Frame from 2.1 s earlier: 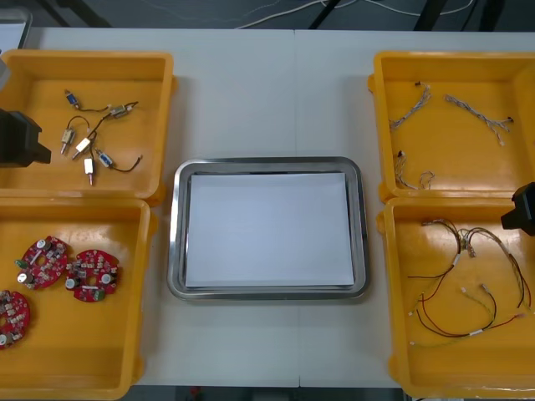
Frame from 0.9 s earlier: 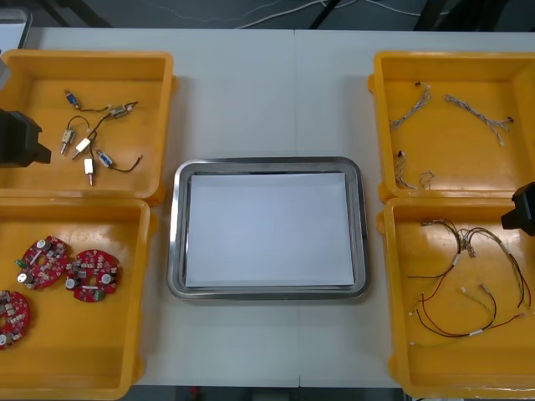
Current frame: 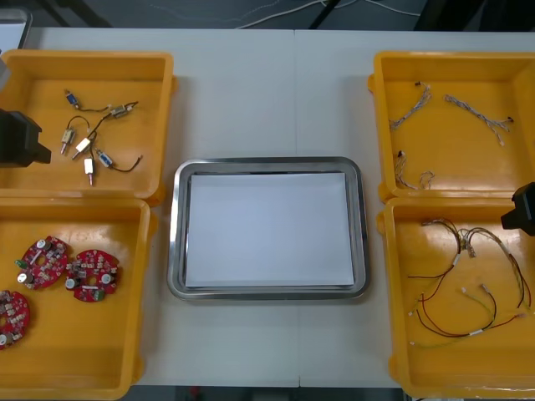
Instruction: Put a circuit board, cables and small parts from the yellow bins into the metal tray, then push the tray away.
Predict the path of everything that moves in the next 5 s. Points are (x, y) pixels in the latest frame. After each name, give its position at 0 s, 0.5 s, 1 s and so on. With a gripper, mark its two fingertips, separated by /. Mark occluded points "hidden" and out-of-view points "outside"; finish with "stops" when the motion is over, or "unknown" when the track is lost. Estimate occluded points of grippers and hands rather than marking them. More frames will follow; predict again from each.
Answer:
robot's left gripper: (48, 158)/(15, 160) (48, 158)/(15, 160) (48, 158)/(15, 160) (48, 158)/(15, 160) (57, 173)/(32, 170) (59, 205)/(33, 197) (11, 241)/outside outside outside outside outside
robot's right gripper: (504, 225)/outside (504, 225)/outside (504, 225)/outside (504, 225)/outside (503, 250)/outside (503, 272)/outside (498, 290)/(526, 315) (485, 300)/(506, 329) (482, 304)/(504, 333) (459, 308)/(475, 336) (459, 311)/(474, 339)

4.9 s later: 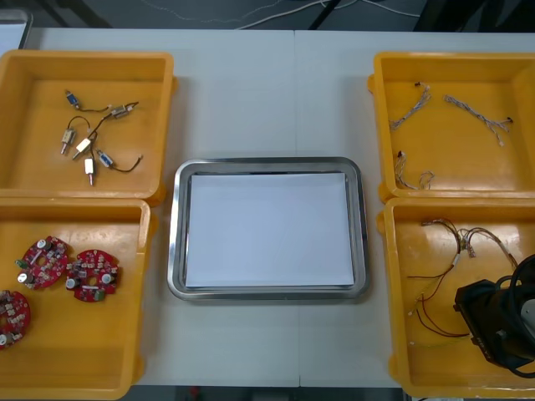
round red circuit board: (7, 318) (7, 318) (7, 318) (7, 318) (7, 318) (7, 318) (7, 318) (7, 318) (9, 322) (6, 305) (2, 288)
red, black and yellow cable: (466, 322) (466, 322) (465, 321) (463, 316) (461, 299) (468, 294) (476, 282) (471, 245) (470, 234) (468, 228) (466, 221)
robot's left gripper: outside outside outside outside outside outside outside outside outside (3, 336)/(2, 332) outside
robot's right gripper: (458, 310)/(473, 339) (461, 315)/(475, 344) (458, 314)/(471, 340) (463, 326)/(464, 326) (467, 310)/(467, 310) (487, 300)/(488, 301) (491, 284)/(492, 284) (484, 239)/(484, 239) (479, 227)/(480, 227) (472, 208)/(473, 207) (472, 208)/(473, 207)

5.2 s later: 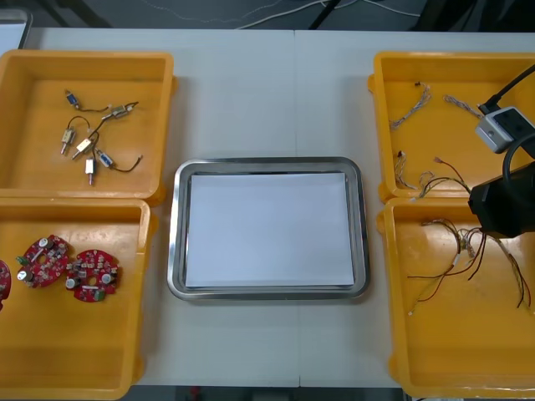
round red circuit board: (1, 281) (0, 253) (14, 243) (43, 233) (80, 226) (115, 226) (139, 229) (157, 231) hidden hidden hidden
robot's left gripper: outside outside (0, 281)/outside (32, 270)/(28, 268) (78, 263)/(73, 262) (121, 259)/(117, 258) (150, 265)/(145, 264) (167, 262)/(163, 261) (188, 276)/(184, 275) (215, 266)/(211, 265) (221, 272)/(216, 272)

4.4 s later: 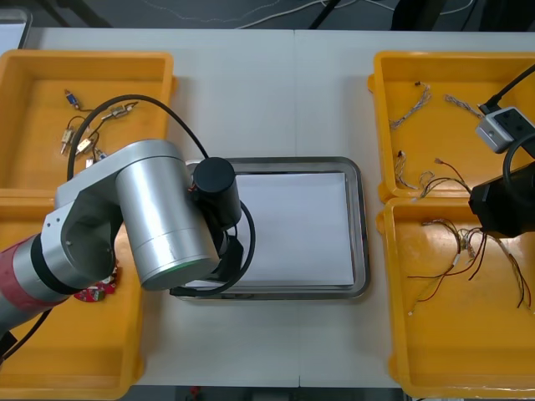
red, black and yellow cable: (465, 219) (465, 219) (465, 219) (465, 219) (465, 219) (465, 219) (461, 223) (453, 230) (428, 243) (387, 249) (344, 249)
robot's left gripper: (211, 268)/(207, 267) (220, 271)/(216, 271) (223, 273)/(219, 272) (223, 268)/(219, 268) (233, 268)/(210, 265) (247, 262)/(219, 259) (212, 236)/(182, 235) (167, 203)/(136, 204) (139, 177)/(108, 178) (124, 161)/(93, 165) (100, 144)/(70, 144)
robot's right gripper: (473, 208)/(474, 207) (473, 208)/(474, 207) (473, 208)/(474, 207) (473, 208)/(474, 207) (473, 208)/(474, 207) (473, 208)/(474, 207) (473, 208)/(474, 207) (470, 212)/(470, 212) (432, 229)/(433, 229) (386, 239)/(386, 238) (338, 235)/(338, 234)

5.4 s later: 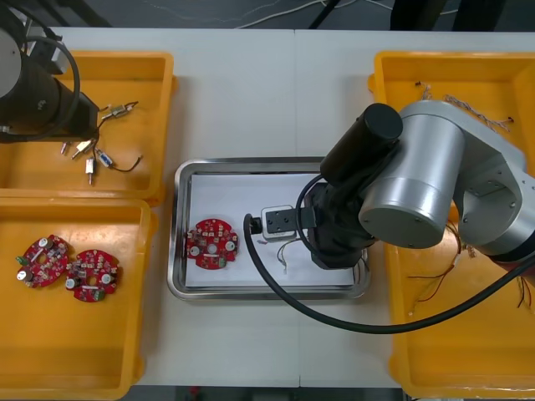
red, black and yellow cable: (316, 255) (308, 265) (301, 266) (297, 260) stops
robot's left gripper: (95, 135)/(65, 136) (95, 155)/(67, 158) (91, 157)/(64, 161) (86, 157)/(59, 161) (89, 169)/(63, 171) (92, 162)/(65, 165) (93, 162)/(67, 166) (98, 164)/(72, 166) (101, 167)/(76, 169) (99, 168)/(74, 171) (96, 170)/(75, 172)
robot's right gripper: (312, 240)/(312, 239) (301, 258)/(301, 257) (297, 267)/(295, 253) (297, 277)/(292, 249) (316, 248)/(315, 220) (341, 215)/(355, 192) (369, 182)/(393, 167) (391, 159)/(420, 153) (417, 140)/(448, 139) (436, 144)/(465, 140) (435, 138)/(462, 136)

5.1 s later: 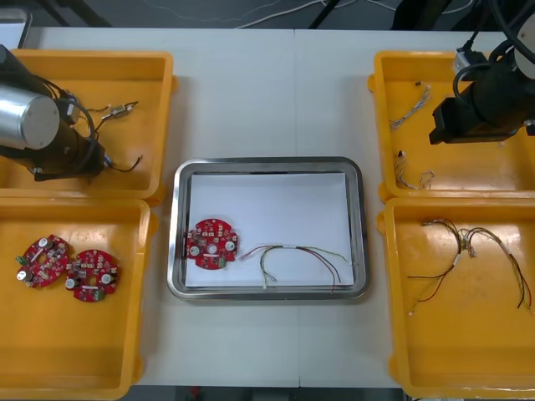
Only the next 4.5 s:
small silver solenoid with wire: (89, 165) (89, 163) (88, 162) (90, 159) (95, 155) (100, 150) hidden hidden hidden hidden
robot's left gripper: (95, 171)/(79, 172) (91, 171)/(85, 172) (91, 170)/(84, 170) (90, 168)/(83, 169) (79, 165)/(71, 165) (102, 157)/(94, 156) (129, 168)/(121, 169) (154, 197)/(146, 198) (179, 204)/(171, 205) (191, 208)/(184, 208)
robot's right gripper: (433, 141)/(460, 140) (410, 153)/(435, 158) (401, 159)/(425, 165) (397, 164)/(421, 171) (390, 168)/(413, 175) (389, 168)/(411, 176) (389, 166)/(411, 174) (397, 169)/(403, 171) (394, 172)/(394, 172) (410, 169)/(410, 169)

